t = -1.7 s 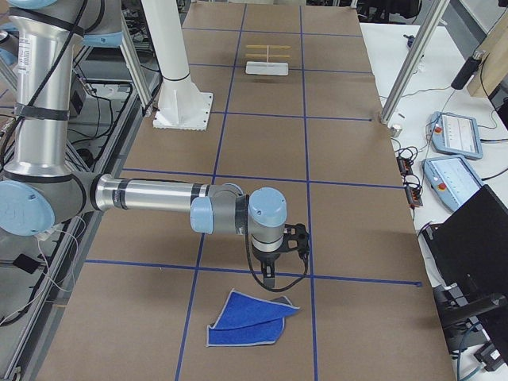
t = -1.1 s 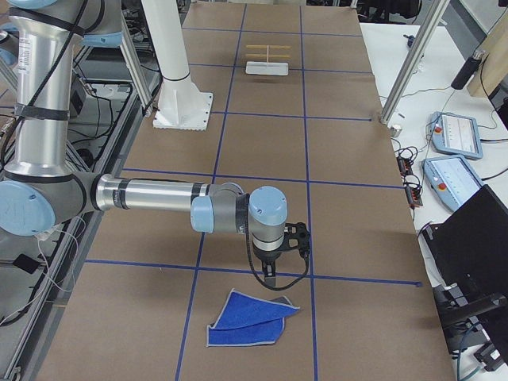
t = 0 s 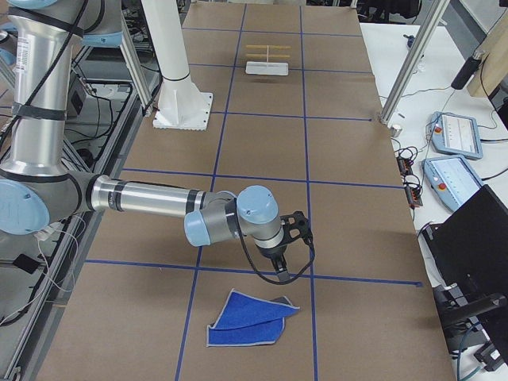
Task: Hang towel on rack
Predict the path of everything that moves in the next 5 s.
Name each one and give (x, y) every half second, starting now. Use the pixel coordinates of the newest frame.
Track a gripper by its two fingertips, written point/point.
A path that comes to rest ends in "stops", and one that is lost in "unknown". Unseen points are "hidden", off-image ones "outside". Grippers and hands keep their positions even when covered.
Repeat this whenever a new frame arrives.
blue towel: (249, 321) (249, 321) (249, 321) (249, 321) (250, 321) (253, 321) (263, 315) (286, 291) (295, 234) (304, 176) (309, 133)
robot's left gripper: outside outside outside outside outside outside outside outside outside outside (305, 12)/(300, 9)
robot's right gripper: (274, 251)/(284, 278) (257, 276)/(265, 304) (250, 286)/(258, 312) (258, 299)/(267, 325) (261, 309)/(265, 319) (262, 314)/(263, 316) (275, 305)/(275, 306) (297, 273)/(297, 274) (318, 215)/(318, 215) (320, 148)/(320, 148) (316, 108)/(316, 108)

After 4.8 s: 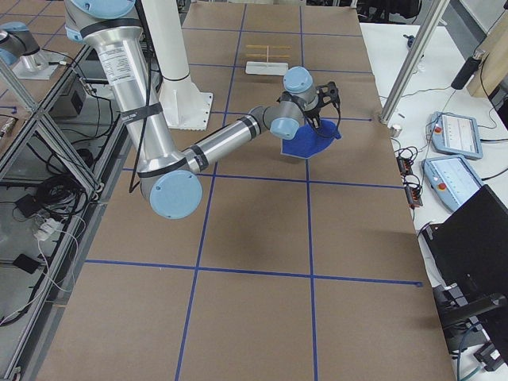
blue towel: (310, 139) (307, 121) (305, 104) (303, 93) (304, 90) (299, 91) (292, 92) stops
robot's left gripper: (302, 3)/(300, 1) (304, 29)/(297, 26) (299, 47)/(292, 45) (288, 66)/(284, 63) (278, 78)/(272, 74) (283, 76)/(279, 72) (287, 74)/(282, 73) (287, 77)/(282, 76) (284, 79)/(278, 79) (279, 83)/(273, 82) (277, 84)/(277, 84)
robot's right gripper: (318, 121)/(318, 121) (308, 90)/(308, 91) (308, 81)/(308, 81) (312, 74)/(312, 74) (312, 72)/(312, 72) (306, 74)/(306, 74) (298, 77)/(298, 77) (295, 74)/(295, 74) stops

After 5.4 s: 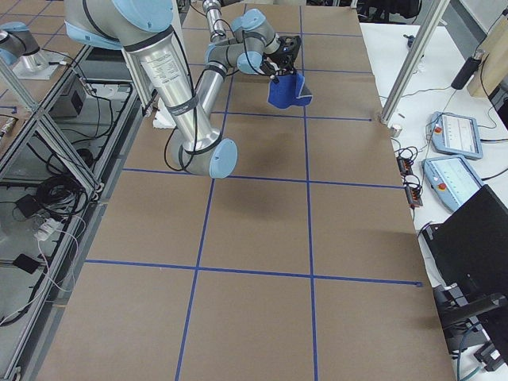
blue towel: (289, 91) (273, 96) (277, 90) (283, 81) (286, 71) (287, 60) stops
robot's left gripper: (277, 84)/(277, 84) (276, 81)/(276, 81) (276, 74)/(276, 74) (285, 64)/(285, 64) (284, 55)/(284, 55) (283, 46)/(283, 47) (288, 34)/(287, 34) (290, 32)/(289, 32) (294, 30)/(285, 32) (300, 18)/(290, 22) outside/(294, 2)
robot's right gripper: (295, 74)/(295, 74) (297, 69)/(294, 82) (302, 90)/(303, 107) (304, 117)/(309, 132) (301, 152)/(309, 169) (293, 191)/(304, 212) (287, 204)/(299, 226) (287, 205)/(298, 227) (286, 206)/(297, 229) (279, 213)/(289, 237) (268, 228)/(275, 253)

